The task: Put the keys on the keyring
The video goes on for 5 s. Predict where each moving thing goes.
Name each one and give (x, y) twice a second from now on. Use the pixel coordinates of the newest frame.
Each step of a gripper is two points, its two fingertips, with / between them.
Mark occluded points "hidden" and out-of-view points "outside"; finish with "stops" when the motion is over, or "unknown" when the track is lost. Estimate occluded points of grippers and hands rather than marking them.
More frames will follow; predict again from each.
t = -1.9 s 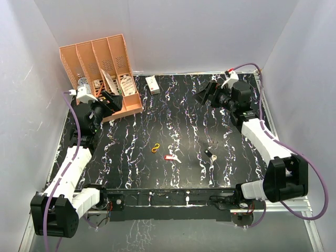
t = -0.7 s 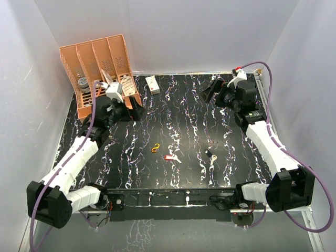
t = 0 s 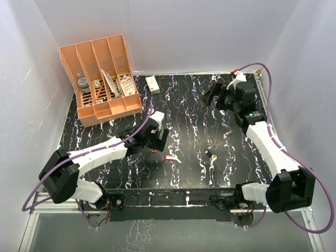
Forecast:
robot's left gripper: (149, 137)/(163, 143) (147, 142)/(159, 146) (150, 144)/(159, 149) (151, 145)/(159, 149) (152, 145)/(159, 148) (152, 145)/(159, 148) (151, 146)/(158, 149) (153, 146)/(158, 149) (153, 146)/(159, 149) (156, 147)/(157, 148) (155, 147)/(156, 147)

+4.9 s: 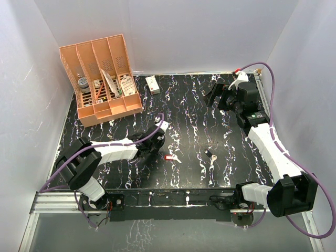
robot's left gripper: (156, 147)/(156, 147) (152, 134)/(153, 135) (157, 131)/(158, 131) (159, 145)/(160, 146) (164, 149)/(165, 149) (165, 151)/(165, 152) (167, 151)/(168, 151) (168, 150)/(168, 150) (168, 149)/(168, 149) (166, 150)/(167, 150) (169, 151)/(170, 152)
robot's right gripper: (204, 97)/(221, 99) (202, 101)/(218, 102) (201, 109)/(218, 110) (203, 110)/(220, 111) (204, 110)/(222, 111) stops

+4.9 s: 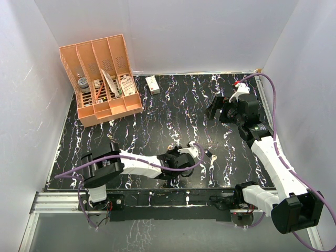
orange S-shaped keyring: (170, 149) hidden hidden hidden hidden (177, 150) stops
robot's left gripper: (169, 151)/(169, 152) (170, 153)/(170, 153) (170, 153)/(171, 154) (170, 153)/(171, 154) (171, 153)/(172, 154) (173, 153)/(174, 154) stops

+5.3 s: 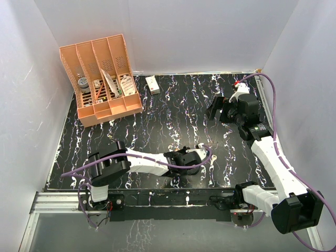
orange S-shaped keyring: (177, 151) (178, 150) (177, 149) hidden hidden hidden (169, 98) (168, 97) (166, 97) (163, 97) (158, 96)
key with red tag: hidden hidden hidden hidden hidden hidden hidden (168, 110) (166, 110) (163, 109) (159, 109)
key with black tag: (211, 155) (211, 155) (211, 155) (211, 155) (211, 155) (211, 155) (211, 155) (211, 155) (210, 156) (206, 154) (189, 143)
robot's left gripper: (176, 153)/(177, 154) (177, 153)/(177, 154) (179, 152)/(179, 153) (175, 141)/(175, 142) (169, 106)/(169, 107) (168, 97)/(169, 97) (169, 98)/(170, 98) (168, 98)/(169, 99) (166, 98)/(166, 98) (162, 98)/(163, 98) (158, 98)/(159, 98)
robot's right gripper: (206, 111)/(224, 112) (206, 111)/(224, 112) (206, 111)/(224, 112) (207, 111)/(225, 113) (205, 114)/(223, 115) (205, 131)/(219, 134) (203, 144)/(215, 148) (203, 150)/(217, 156) (202, 151)/(217, 158) (198, 148)/(212, 154) (178, 135)/(192, 140)

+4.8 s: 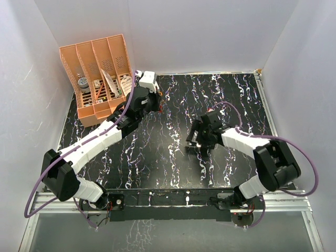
orange S-shaped keyring: (160, 95) (155, 98) (153, 97) stops
key with red tag: (160, 108) (156, 110) (154, 110) (155, 110) (156, 110) (156, 110) (155, 110) stops
key with black tag: (195, 145) (181, 139) (181, 140) (181, 140) (181, 140) hidden hidden (182, 140) stops
robot's left gripper: (160, 96)/(161, 97) (155, 100)/(155, 100) (152, 98)/(153, 98) (154, 98)/(154, 98) (154, 99)/(155, 99) (154, 99)/(155, 99) (153, 99)/(154, 99) stops
robot's right gripper: (187, 140)/(201, 146) (174, 134)/(187, 137) (181, 133)/(191, 134) (186, 137)/(196, 135) (182, 141)/(189, 138) (181, 139)/(187, 136) (180, 136)/(185, 133) (177, 133)/(183, 130) (178, 131)/(183, 128) (179, 135)/(184, 133) (180, 137)/(184, 135)

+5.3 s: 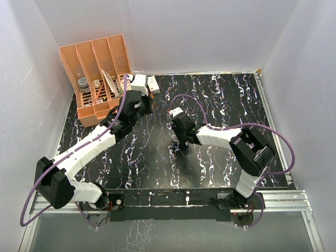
orange S-shaped keyring: (152, 98) (151, 98) (152, 98) (156, 98) (158, 99) (159, 100) (159, 100) (160, 101) (161, 102) (162, 103) (164, 104)
key with red tag: (153, 109) (152, 109) (153, 109) (157, 108) (159, 108) (159, 111) (159, 112) (160, 112) (161, 113) stops
key with black tag: (182, 141) (182, 141) hidden hidden (169, 124) (164, 115) (164, 112) (164, 112) (163, 111) (165, 112) (166, 112)
robot's left gripper: (151, 99)/(152, 99) (151, 99)/(151, 99) (152, 99)/(152, 99) (157, 99)/(157, 99) (158, 100)/(159, 100) (159, 102)/(160, 102) (159, 101)/(160, 101) (159, 101)/(160, 102) (162, 103)/(163, 103) (163, 105)/(164, 105) (164, 105)/(165, 106)
robot's right gripper: (181, 137)/(184, 136) (182, 136)/(183, 136) (184, 115)/(185, 115) (181, 122)/(182, 122) (170, 120)/(170, 120) (167, 111)/(167, 111) (166, 108)/(167, 108) stops

